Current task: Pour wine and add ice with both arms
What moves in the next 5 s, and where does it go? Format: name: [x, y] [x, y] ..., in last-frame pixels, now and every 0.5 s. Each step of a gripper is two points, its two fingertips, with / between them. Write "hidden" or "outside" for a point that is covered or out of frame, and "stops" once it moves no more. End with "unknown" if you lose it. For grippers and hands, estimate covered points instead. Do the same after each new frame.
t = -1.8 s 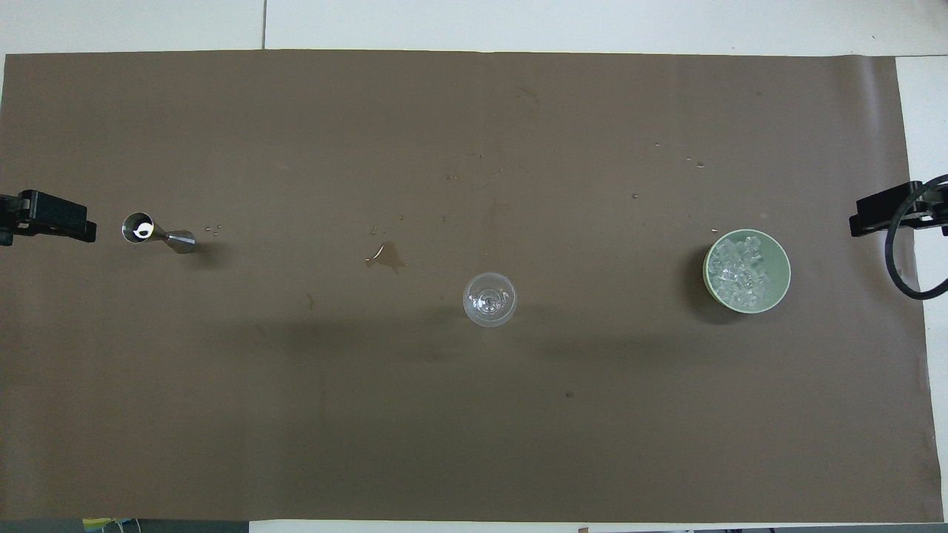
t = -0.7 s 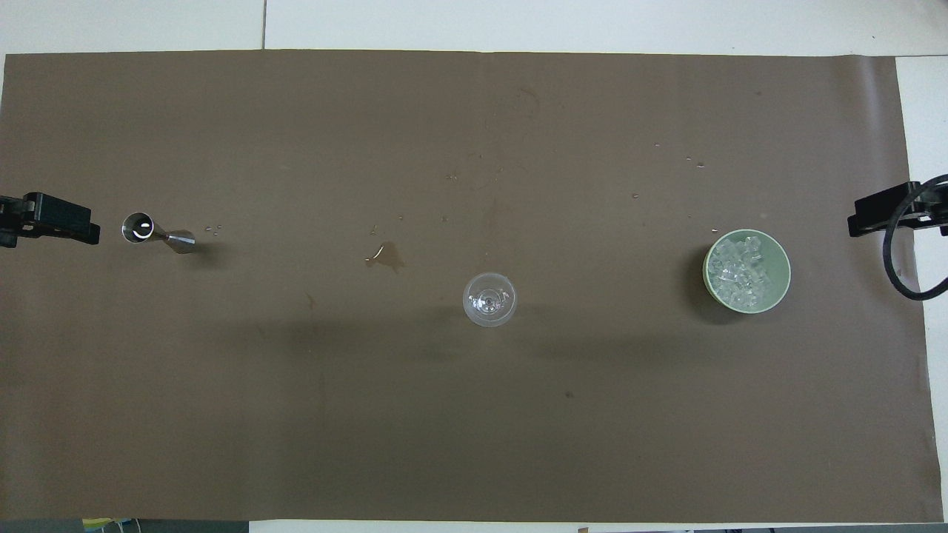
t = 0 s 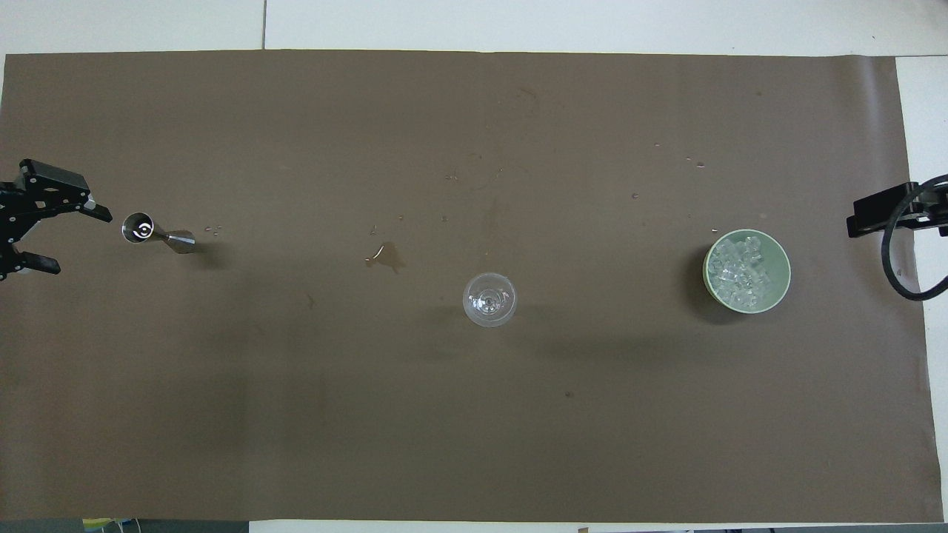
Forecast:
robot's left gripper: [104, 217]/[54, 264] [96, 180]/[82, 240] [88, 195]/[88, 248] [130, 225]/[134, 273] [138, 217]/[148, 268] [154, 211]/[169, 258] [156, 213]/[172, 259] [159, 213]/[173, 257] [167, 220]/[176, 247] [174, 228]/[177, 239] [183, 225]/[184, 239]

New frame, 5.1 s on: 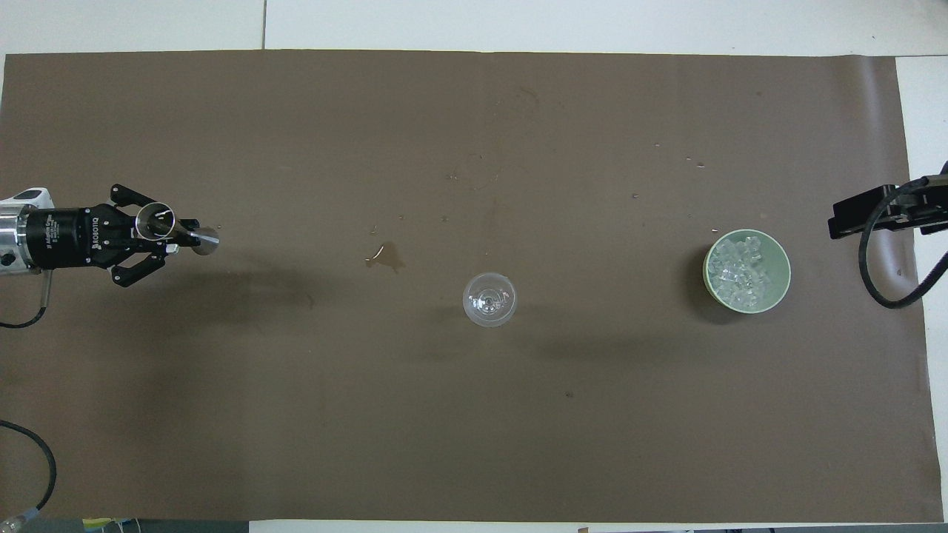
steel jigger: [175, 230] [261, 241] [361, 248] [434, 275] [447, 282] [453, 283] [451, 280] [457, 282] hidden hidden [452, 290]
robot's left gripper: [195, 224]/[195, 238] [277, 238]/[275, 253] [373, 244]/[371, 259] [427, 274]/[426, 289] [430, 276]/[429, 291] [432, 277]/[430, 292] [427, 263]/[425, 277] [437, 266]/[433, 280] [441, 277]/[437, 291] [443, 282]/[439, 296] [435, 281]/[433, 296]
robot's right gripper: [922, 223]/[837, 228] [873, 219]/[798, 224] [824, 238]/[764, 251] [795, 247]/[742, 263] [776, 251]/[737, 264] [766, 258]/[731, 270] [757, 265]/[725, 276] [753, 270]/[724, 281] stops

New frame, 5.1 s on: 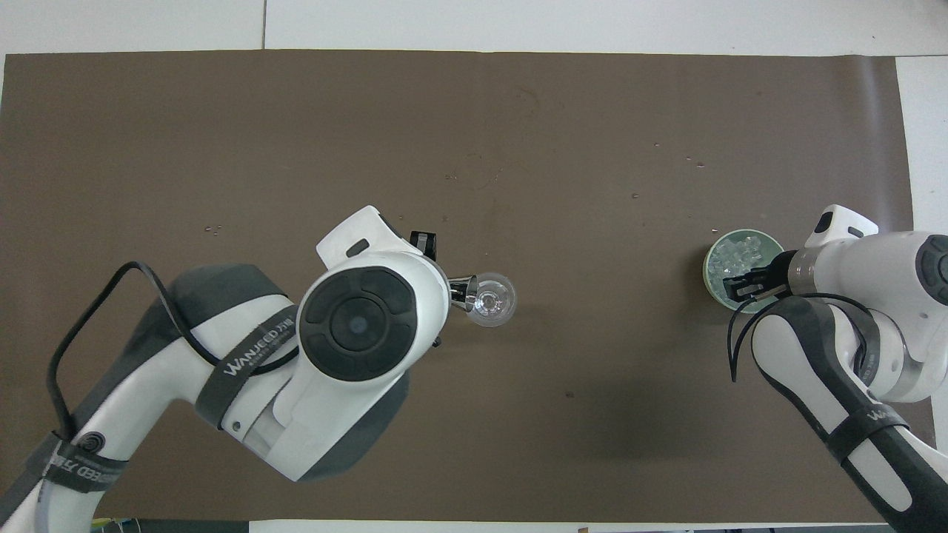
steel jigger: [452, 290] [376, 240] [280, 221] [206, 237] [174, 230] [163, 228] [173, 241] [173, 244] stops
clear ice cube: [729, 286] [729, 286] [729, 286] [729, 286] [729, 286] [729, 286] [729, 286] [729, 286] [741, 276] [724, 262] hidden
robot's left gripper: [426, 275]/[425, 290] [358, 230]/[358, 245] [281, 217]/[282, 232] [221, 230]/[222, 244] [189, 222]/[191, 235] [178, 221]/[182, 233] [190, 236]/[193, 247] [188, 238]/[191, 249] [183, 236]/[189, 256] [129, 240]/[136, 293] [73, 207]/[60, 266]
robot's right gripper: [754, 273]/[728, 283] [743, 269]/[716, 277] [747, 269]/[721, 278] [747, 270]/[721, 278] [747, 272]/[723, 280] [746, 275]/[723, 282] [740, 276]/[727, 281] [740, 277]/[728, 281] [753, 270]/[740, 274] [752, 256]/[736, 261] [607, 302]/[587, 306]

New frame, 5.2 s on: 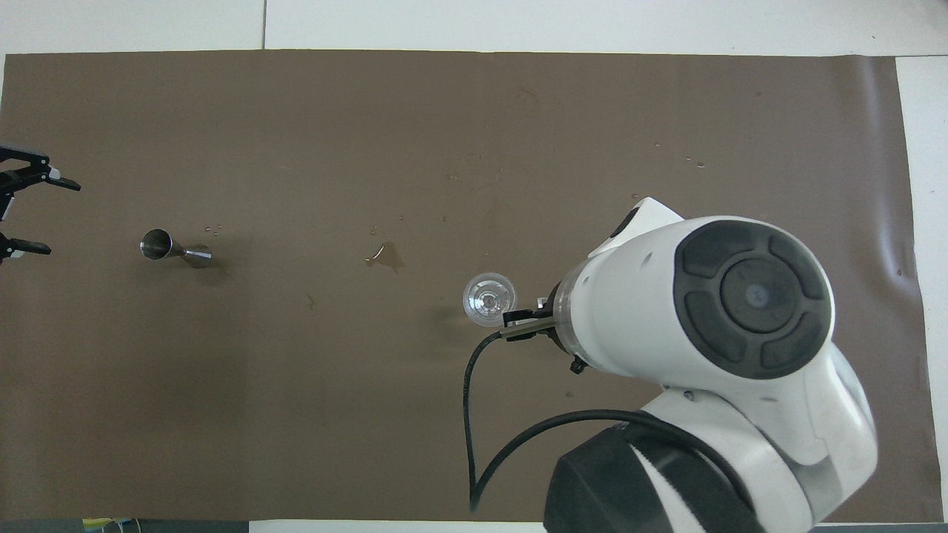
robot's left gripper: [73, 187]/[45, 246] [85, 195]/[31, 241] [123, 223]/[51, 237] [122, 233]/[45, 240] [104, 239]/[27, 243] [93, 238]/[13, 240] stops
robot's right gripper: [563, 316]/[544, 319] [502, 303]/[484, 304] [500, 304]/[482, 305] [506, 304]/[477, 306] [570, 268]/[506, 265] [774, 261]/[698, 254] [914, 272]/[836, 262] outside/[882, 259] outside/[886, 254] outside/[880, 246] [947, 249]/[862, 243]

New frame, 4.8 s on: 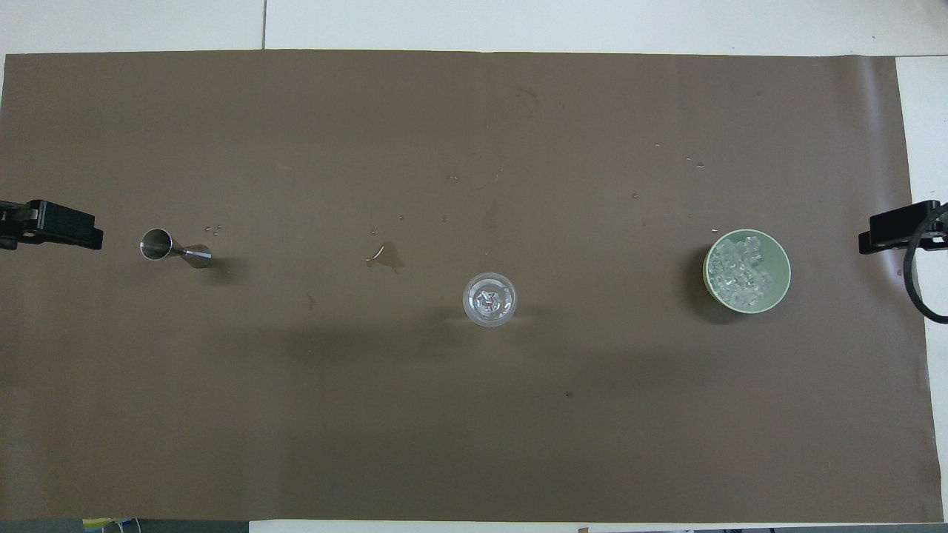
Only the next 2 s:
robot's right gripper: outside/[868, 243] [939, 241]/[854, 236] [947, 237]/[864, 230] outside/[876, 231] outside/[887, 228]

